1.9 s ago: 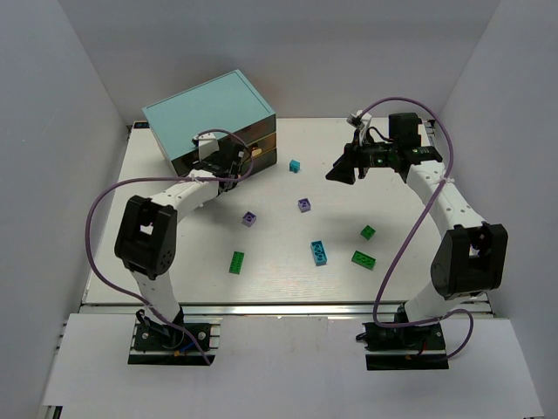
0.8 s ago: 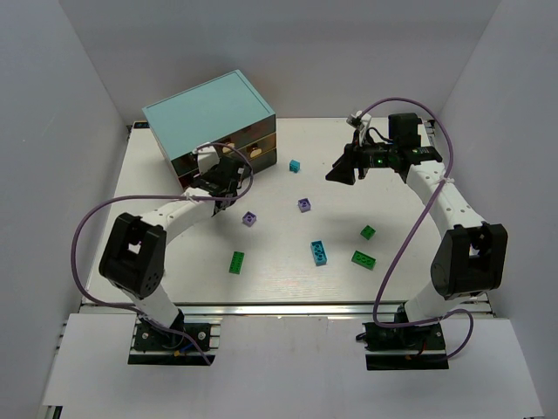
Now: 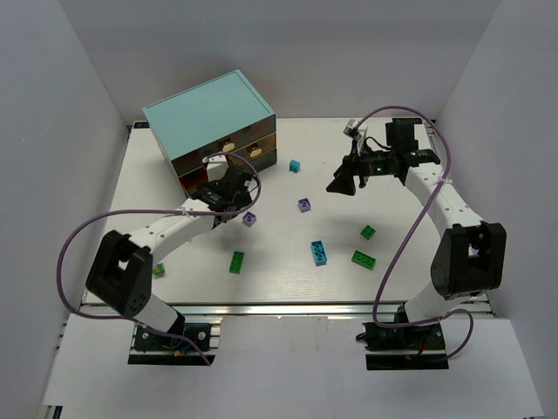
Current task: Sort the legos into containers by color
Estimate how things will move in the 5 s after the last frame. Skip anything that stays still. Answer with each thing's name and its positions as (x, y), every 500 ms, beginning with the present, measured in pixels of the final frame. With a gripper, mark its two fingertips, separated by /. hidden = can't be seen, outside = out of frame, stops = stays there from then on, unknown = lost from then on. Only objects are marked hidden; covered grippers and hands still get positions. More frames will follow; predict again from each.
small green lego: (158, 270) hidden hidden hidden hidden hidden hidden (182, 207) (187, 198) (196, 192) (197, 191)
robot's left gripper: (216, 205)/(239, 197) (225, 218)/(248, 215) (206, 259)/(229, 248) (179, 283)/(194, 257) (164, 275)/(171, 249) (156, 274)/(161, 251) (155, 268)/(156, 261) (174, 238)/(177, 231) (189, 192)/(194, 187) (196, 177)/(204, 169) (198, 172)/(198, 172)
robot's right gripper: (326, 188)/(334, 175) (331, 216)/(331, 204) (332, 224)/(332, 207) (331, 221)/(333, 205) (331, 216)/(333, 200) (332, 216)/(335, 201) (334, 216)/(337, 200) (335, 217)/(338, 203) (334, 214)/(335, 207) (334, 216)/(338, 204) (338, 208)/(342, 202)

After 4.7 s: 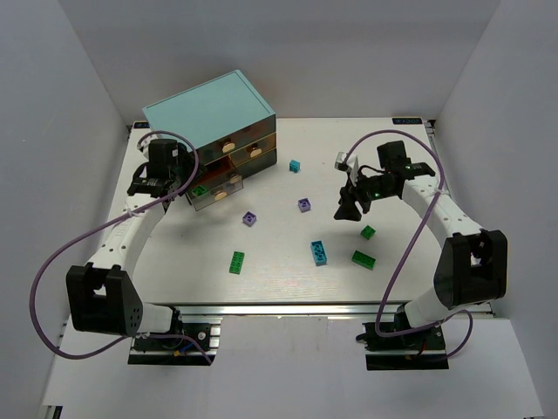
small green lego: (368, 232) (368, 232) (368, 232) (368, 232) (343, 210) (247, 146) (210, 174) (211, 186) stops
robot's left gripper: (192, 180)/(204, 168) (202, 174)/(209, 169) (223, 233)/(240, 228) (213, 254)/(234, 248) (201, 263)/(221, 252) (199, 277)/(217, 260) (199, 277)/(218, 260) (214, 263)/(229, 255) (234, 259)/(255, 256) (235, 256)/(255, 256) (240, 257)/(252, 257)
robot's right gripper: (334, 216)/(339, 203) (345, 208)/(353, 202) (361, 225)/(375, 211) (367, 238)/(375, 228) (349, 207)/(352, 199) (241, 153)/(244, 143) (210, 180)/(216, 168) (223, 167)/(223, 165) (310, 175)/(322, 165) (326, 190)/(338, 182) (328, 191)/(340, 183)

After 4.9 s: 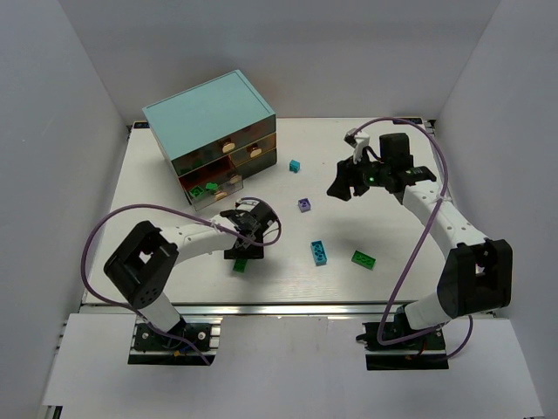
flat long green lego: (241, 261) (252, 246) (231, 205) (217, 185) (222, 183) stops
long green lego: (364, 259) (364, 259) (364, 259) (364, 259) (364, 259) (364, 259) (363, 257) (342, 243) (280, 208) (218, 173) (209, 179)
robot's left gripper: (235, 257)/(253, 257) (244, 256)/(254, 257) (232, 174)/(243, 173) (202, 158)/(212, 157) (194, 156)/(213, 154) (206, 171)/(228, 168) (205, 203)/(226, 197) (197, 213)/(218, 205) (192, 237)/(210, 224) (189, 245)/(206, 230) (203, 241)/(209, 235)
robot's right gripper: (328, 192)/(340, 183) (331, 190)/(343, 181) (339, 205)/(342, 202) (340, 215)/(347, 208) (342, 227)/(352, 214) (362, 261)/(368, 239) (361, 268)/(368, 249) (360, 257)/(363, 249) (275, 170)/(276, 159) (216, 171)/(216, 160) (214, 169)/(216, 156)

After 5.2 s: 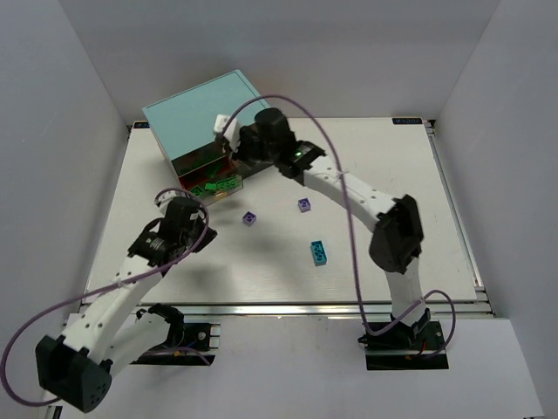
clear drawer with gold knob: (213, 186) (213, 186) (206, 176) (201, 171) stops
robot's left gripper: (215, 233)/(215, 233) (220, 215)/(220, 215) (218, 199)/(219, 196) (212, 193)/(217, 184) (210, 193)/(219, 174) (214, 187)/(214, 187) (201, 204)/(202, 200) (200, 204)/(203, 189) (197, 203)/(203, 180) (205, 193)/(208, 185) (215, 213)/(229, 199)
robot's right gripper: (226, 152)/(226, 152) (316, 165)/(316, 165) (337, 171)/(337, 171) (343, 174)/(343, 174) (344, 175)/(344, 175) (346, 178)/(346, 178) (347, 180)/(347, 180) (352, 178)/(352, 178) (353, 180)/(353, 180) (341, 193)/(353, 181) (291, 191)/(298, 184)

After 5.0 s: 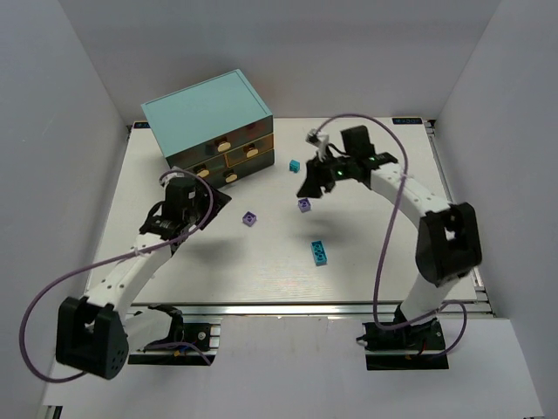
clear drawer with gold knob: (248, 148) (248, 148) (248, 148) (252, 153) (256, 160) stops
robot's left gripper: (216, 212)/(229, 198) (199, 228)/(214, 215) (197, 238)/(212, 223) (196, 239)/(211, 224) (208, 235)/(226, 221) (227, 226)/(248, 219) (239, 219)/(263, 216) (245, 219)/(257, 218) (247, 203)/(261, 200) (249, 150)/(263, 146) (236, 154)/(256, 148)
robot's right gripper: (297, 194)/(304, 187) (247, 159)/(262, 162) (246, 149)/(258, 155) (250, 155)/(257, 158) (261, 169)/(274, 175) (300, 177)/(302, 176) (319, 197)/(326, 186) (326, 197)/(333, 186) (330, 196)/(333, 191) (330, 202)/(332, 198) (327, 211)/(333, 199)

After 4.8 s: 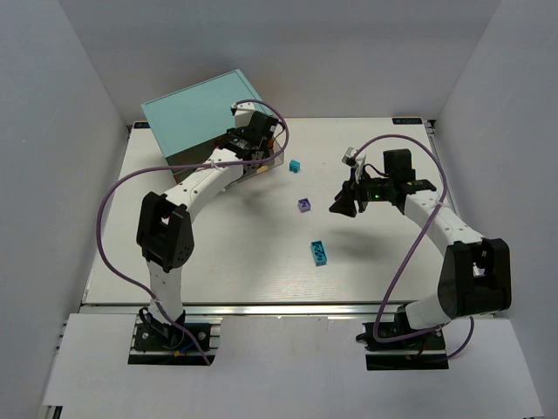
clear drawer with gold knob: (256, 160) (256, 160) (256, 160) (256, 160) (256, 160) (256, 160) (256, 160) (256, 160) (255, 158) (249, 149) (249, 149)
small purple lego: (304, 205) (304, 205) hidden hidden (299, 188) hidden (252, 155) (252, 155) (252, 155) hidden hidden
robot's left gripper: (241, 154)/(255, 150) (241, 155)/(253, 151) (217, 185)/(227, 181) (205, 236)/(218, 227) (210, 245)/(224, 235) (213, 245)/(228, 235) (213, 245)/(228, 234) (212, 245)/(228, 235) (213, 245)/(228, 235) (212, 246)/(228, 235) (216, 242)/(234, 228)
robot's right gripper: (329, 208)/(334, 199) (313, 217)/(322, 204) (299, 208)/(314, 197) (303, 207)/(310, 202) (294, 186)/(300, 178) (252, 142)/(259, 134) (250, 149)/(264, 135) (269, 169)/(269, 169) (264, 177)/(264, 177) (256, 159)/(256, 159) (268, 171)/(268, 169)

